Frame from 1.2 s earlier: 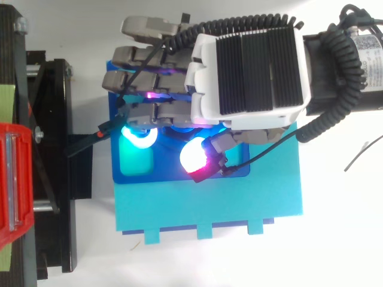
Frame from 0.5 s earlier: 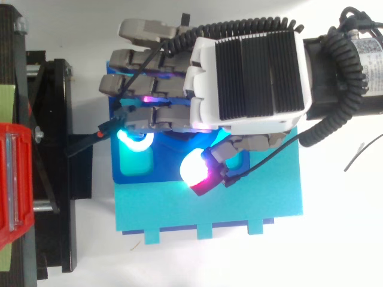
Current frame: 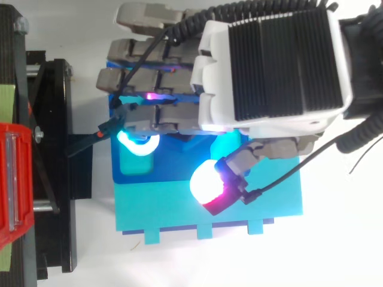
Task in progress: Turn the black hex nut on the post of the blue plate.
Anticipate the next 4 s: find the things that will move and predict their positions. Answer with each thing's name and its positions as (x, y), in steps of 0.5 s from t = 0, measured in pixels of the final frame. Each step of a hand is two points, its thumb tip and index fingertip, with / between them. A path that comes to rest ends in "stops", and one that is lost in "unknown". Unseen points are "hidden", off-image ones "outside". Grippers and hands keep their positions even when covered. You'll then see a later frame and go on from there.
five-fingered robot hand: (203, 187)/(138, 142) (266, 175)/(183, 105) (324, 184)/(229, 109) (382, 194)/(275, 114) (382, 209)/(275, 121) stops

